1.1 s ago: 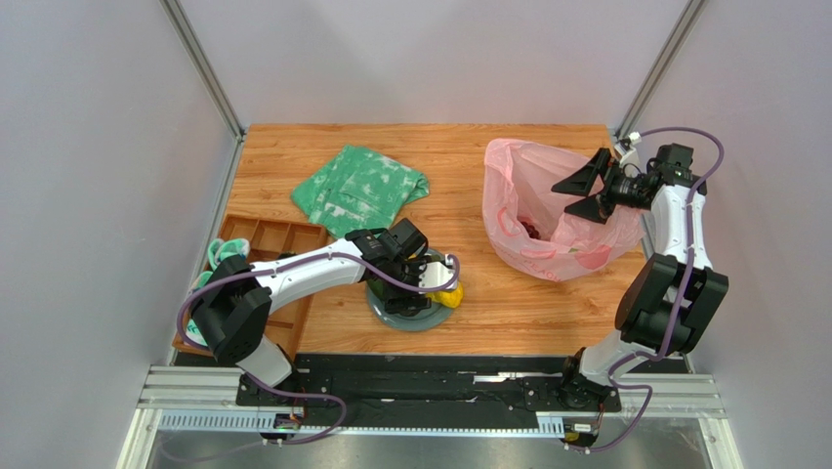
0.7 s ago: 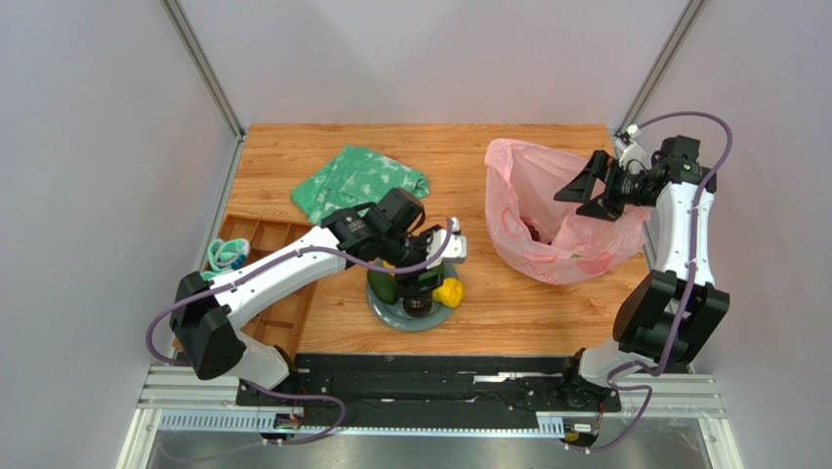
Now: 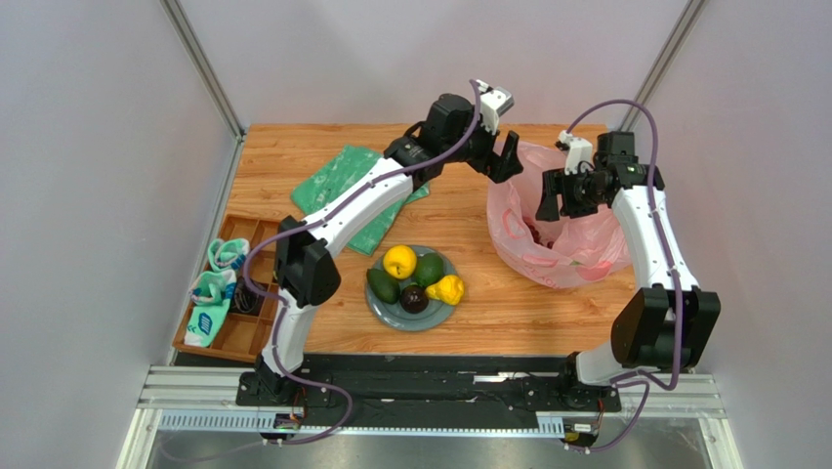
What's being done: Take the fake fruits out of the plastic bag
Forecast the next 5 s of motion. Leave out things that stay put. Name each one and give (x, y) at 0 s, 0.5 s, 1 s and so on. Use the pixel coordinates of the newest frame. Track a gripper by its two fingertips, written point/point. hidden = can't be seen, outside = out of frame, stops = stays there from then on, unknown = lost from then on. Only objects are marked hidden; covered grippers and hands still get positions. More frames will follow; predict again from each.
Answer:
dark red grape bunch: (532, 235) (532, 244) hidden hidden hidden (533, 212) (479, 225) (429, 233) (403, 253) (410, 268) (417, 283)
pink plastic bag: (559, 218) (548, 238) (540, 246) (535, 243) (534, 242) (541, 236) (554, 229) (564, 214) stops
robot's left gripper: (498, 150)/(523, 169) (493, 201)/(493, 201) (493, 207)/(493, 207) (490, 207)/(490, 207) (482, 213)/(482, 213) (488, 194)/(499, 205) (393, 140)/(424, 157) (324, 189)/(358, 210) (297, 206)/(331, 216) (301, 206)/(334, 216) (304, 206)/(336, 217)
robot's right gripper: (537, 217)/(559, 213) (542, 284)/(565, 277) (523, 247)/(548, 238) (522, 248)/(523, 248) (538, 206)/(538, 206) (545, 195)/(545, 195) (492, 206)/(492, 206) (428, 217)/(428, 217) (402, 238)/(403, 238) (408, 256)/(408, 256) (409, 261)/(412, 251)

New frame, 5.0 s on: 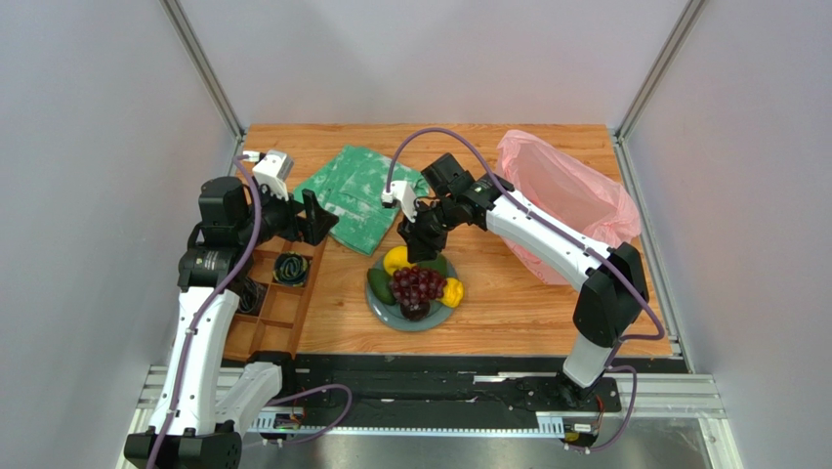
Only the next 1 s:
robot's right gripper: (410, 261)/(412, 251) (409, 260)/(413, 245) (455, 215)/(483, 186)

